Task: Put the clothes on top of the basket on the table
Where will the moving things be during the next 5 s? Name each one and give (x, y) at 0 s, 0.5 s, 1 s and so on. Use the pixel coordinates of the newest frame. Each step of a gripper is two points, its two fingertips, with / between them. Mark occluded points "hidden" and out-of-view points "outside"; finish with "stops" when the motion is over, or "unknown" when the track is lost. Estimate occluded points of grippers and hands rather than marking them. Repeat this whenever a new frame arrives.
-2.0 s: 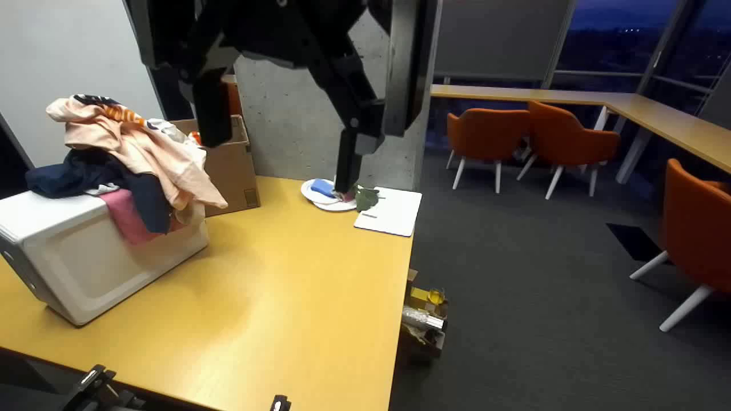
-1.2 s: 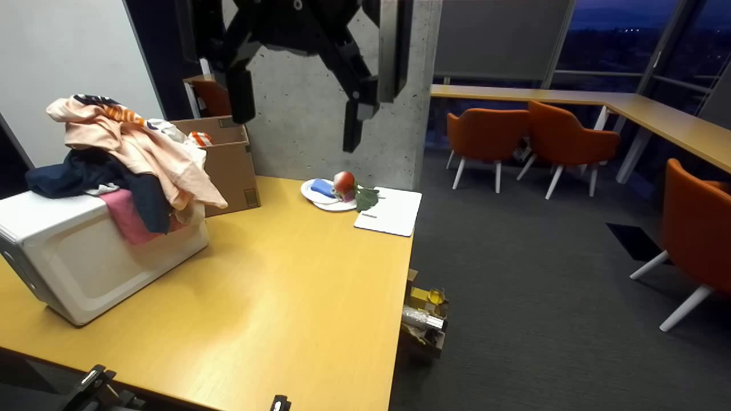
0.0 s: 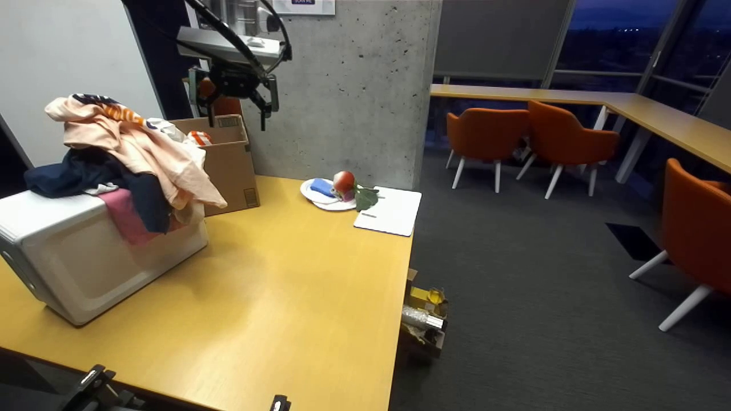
peach shirt: (140, 151) (140, 151) (140, 151) (141, 151) (142, 151) (154, 146) (241, 152) (294, 188) (328, 234) (336, 248) (339, 258)
gripper: (264, 130)/(218, 127) (195, 127)/(150, 131) (177, 143)/(134, 149) (170, 148)/(142, 153) (160, 150)/(157, 150) (177, 133)/(174, 134) (247, 114)/(245, 115) (315, 140)/(313, 141) (327, 185)/(323, 186) (323, 165)/(299, 169) (270, 126)/(233, 131)

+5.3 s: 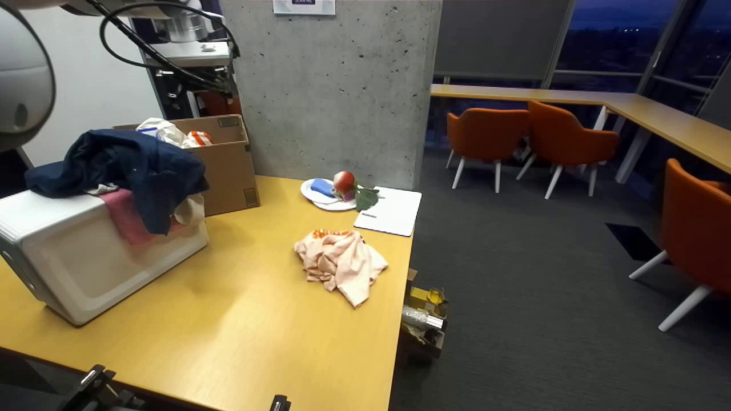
navy blue garment: (122, 172) (122, 172) (122, 172) (122, 172) (122, 172) (125, 166) (131, 159) (148, 149) (177, 155) (209, 165) (240, 175)
pink shirt with orange print: (136, 196) (136, 196) (136, 196) (136, 196) (136, 196) (138, 196) (142, 194) (148, 192) stops
gripper: (229, 114)/(190, 119) (168, 120)/(124, 126) (151, 149)/(107, 156) (157, 168)/(117, 177) (151, 174)/(136, 179) (154, 158)/(151, 159) (167, 134)/(164, 135) (180, 113)/(178, 114) (215, 71)/(213, 72) (248, 65)/(246, 66) (250, 110)/(247, 111)

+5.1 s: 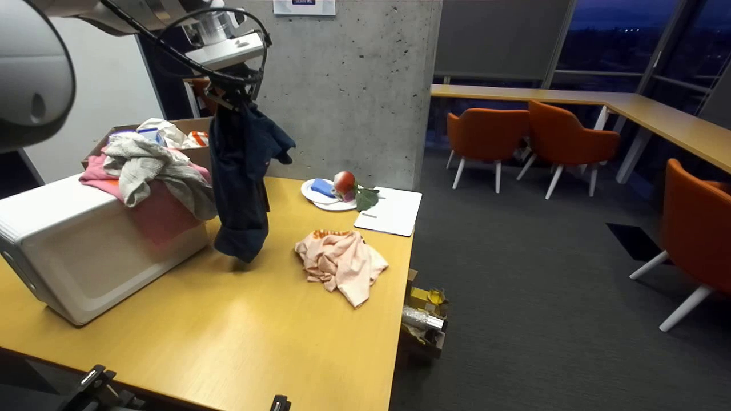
navy blue garment: (244, 176) (250, 215) (254, 250) (256, 265) stops
gripper: (251, 118)/(249, 119) (257, 174)/(255, 175) (267, 202)/(260, 204) (275, 184)/(250, 190) (278, 171)/(244, 178) (250, 159)/(214, 165) (220, 135)/(184, 137) (199, 123)/(163, 124) (162, 126)/(122, 123) (153, 147)/(112, 144) (142, 150)/(122, 149)

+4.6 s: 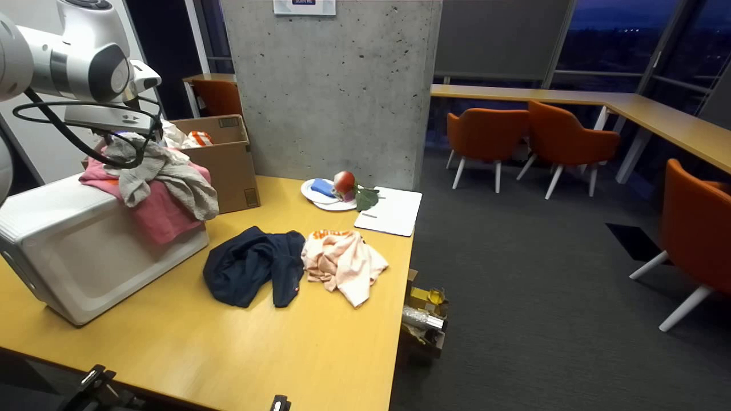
light grey cloth: (159, 175) (159, 175) (158, 168) (159, 144) (157, 128) (148, 133) (133, 144) (127, 152) (145, 182) (164, 226) (179, 271)
gripper: (152, 149)/(113, 146) (139, 149)/(124, 148) (131, 126)/(128, 126) (139, 92)/(136, 92) (144, 61)/(141, 61) (129, 63)/(126, 63) (111, 85)/(108, 85) (115, 76)/(112, 77) (142, 113)/(140, 114) (166, 161)/(164, 161) (182, 222)/(180, 222)

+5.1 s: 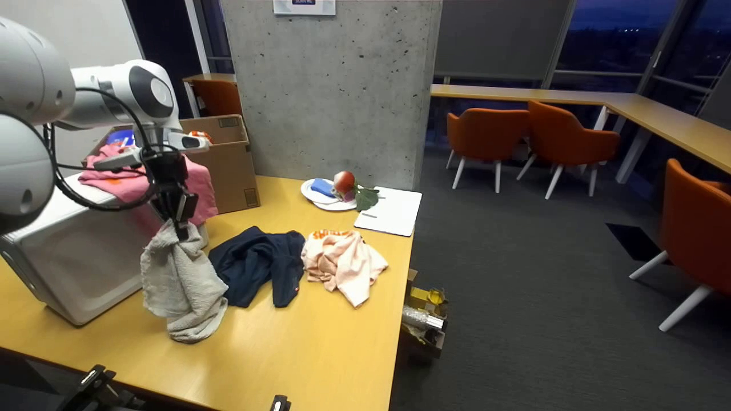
light grey cloth: (183, 283) (188, 305) stops
gripper: (185, 239)/(183, 239) (199, 291)/(190, 291) (218, 289)/(195, 287) (239, 239)/(214, 238) (238, 170)/(208, 171) (197, 118)/(162, 120) (185, 140)/(148, 141) (165, 130)/(127, 132) (138, 144)/(94, 143) (133, 165)/(88, 164) (131, 173)/(96, 173)

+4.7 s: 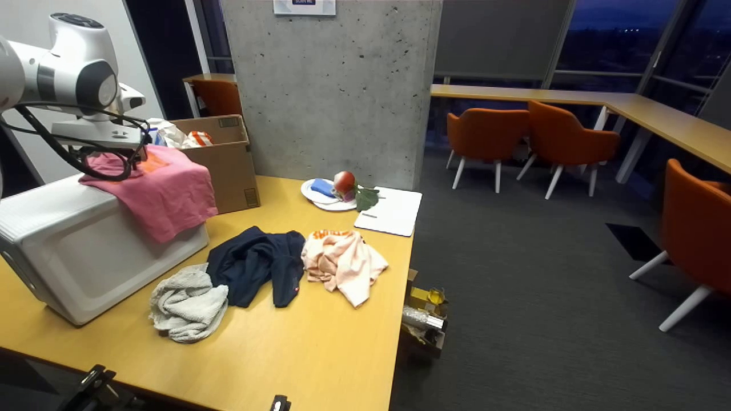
pink shirt with orange print: (152, 190) (152, 189) (153, 189) (153, 187) (150, 168) (123, 157) (75, 175) (65, 204) (95, 225) (125, 247) (166, 290)
gripper: (135, 171)/(91, 171) (126, 173)/(103, 174) (114, 167)/(111, 167) (118, 147)/(114, 147) (134, 100)/(131, 100) (96, 67)/(92, 67) (23, 76)/(20, 77) outside outside (68, 161)/(68, 162) (146, 223)/(146, 225)

